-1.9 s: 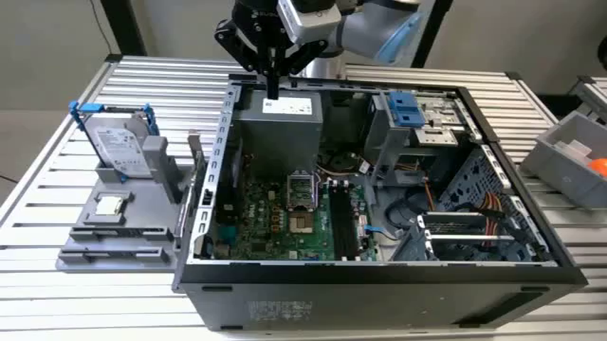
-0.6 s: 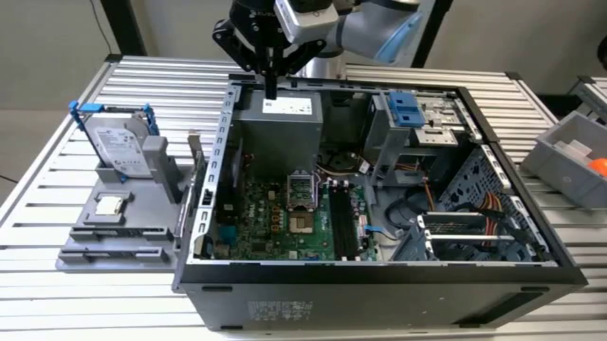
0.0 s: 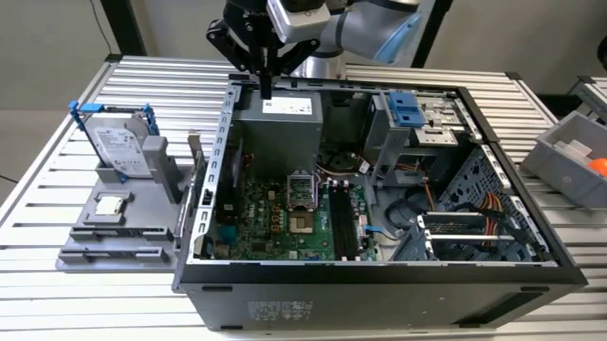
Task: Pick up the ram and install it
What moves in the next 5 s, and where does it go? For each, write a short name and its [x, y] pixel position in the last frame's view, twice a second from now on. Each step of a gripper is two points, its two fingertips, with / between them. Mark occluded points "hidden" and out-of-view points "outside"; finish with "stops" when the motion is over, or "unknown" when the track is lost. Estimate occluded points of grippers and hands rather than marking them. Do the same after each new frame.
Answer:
gripper: [268, 96]/[268, 96] [264, 96]/[264, 96] [260, 96]/[260, 96] [257, 96]/[257, 96] [254, 96]/[254, 96] [251, 96]/[251, 96] [248, 95]/[248, 95] [244, 95]/[244, 95] [239, 95]/[239, 95] [234, 95]/[234, 95] [229, 95]/[229, 95]

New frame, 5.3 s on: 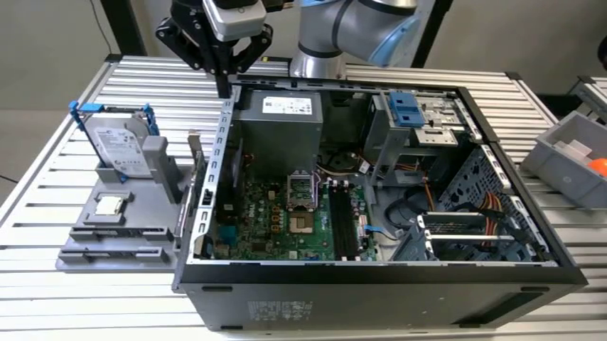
gripper: [227, 95]/[227, 95] [224, 95]/[224, 95] [221, 95]/[221, 95] [218, 95]/[218, 95] [216, 95]/[216, 95] [214, 95]/[214, 95] [211, 94]/[211, 94] [208, 94]/[208, 94] [205, 94]/[205, 94] [202, 94]/[202, 94] [198, 94]/[198, 94]

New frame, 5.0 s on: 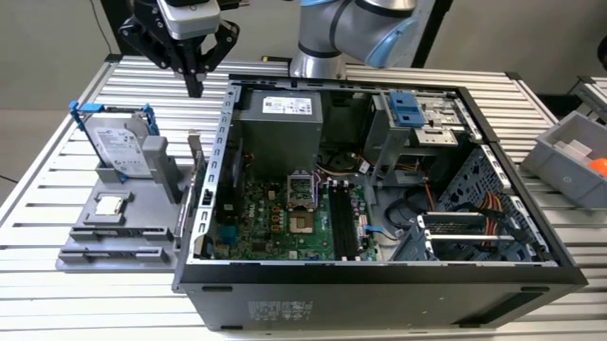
gripper: [198, 94]/[198, 94] [194, 94]/[194, 94] [190, 94]/[190, 94] [186, 94]/[186, 94] [181, 94]/[181, 94] [176, 94]/[176, 94] [172, 93]/[172, 93] [168, 93]/[168, 93] [164, 93]/[164, 93] [161, 93]/[161, 93] [157, 93]/[157, 93]

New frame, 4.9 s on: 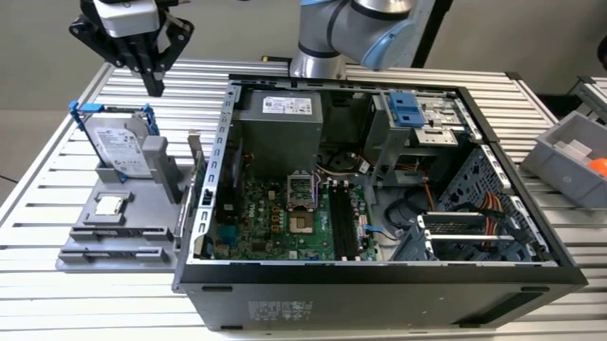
gripper: [158, 93]/[158, 93] [155, 93]/[155, 93] [150, 93]/[150, 93] [146, 93]/[146, 93] [140, 93]/[140, 93] [134, 92]/[134, 92] [130, 92]/[130, 92] [127, 92]/[127, 92] [123, 92]/[123, 92] [119, 92]/[119, 92] [116, 92]/[116, 92]

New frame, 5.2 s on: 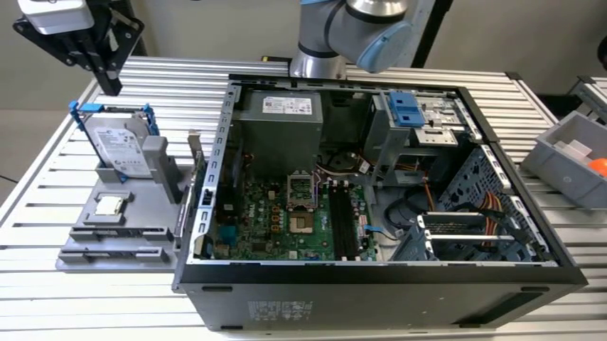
gripper: [115, 92]/[115, 92] [110, 92]/[110, 92] [105, 92]/[105, 92] [101, 91]/[101, 91] [100, 91]/[100, 91] [99, 91]/[99, 91] [97, 91]/[97, 91] [97, 91]/[97, 91] [96, 93]/[96, 93] stops

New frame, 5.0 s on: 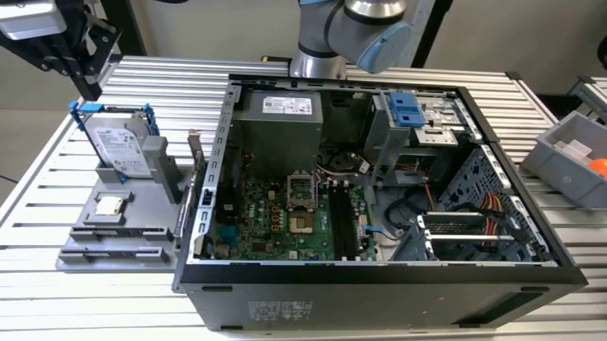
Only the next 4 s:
gripper: [94, 97]/[94, 97] [92, 99]/[92, 99] [90, 103]/[90, 103] [88, 105]/[88, 105] [87, 107]/[87, 107] [86, 109]/[86, 109] [84, 112]/[84, 112] [81, 116]/[81, 116] [77, 119]/[77, 119]

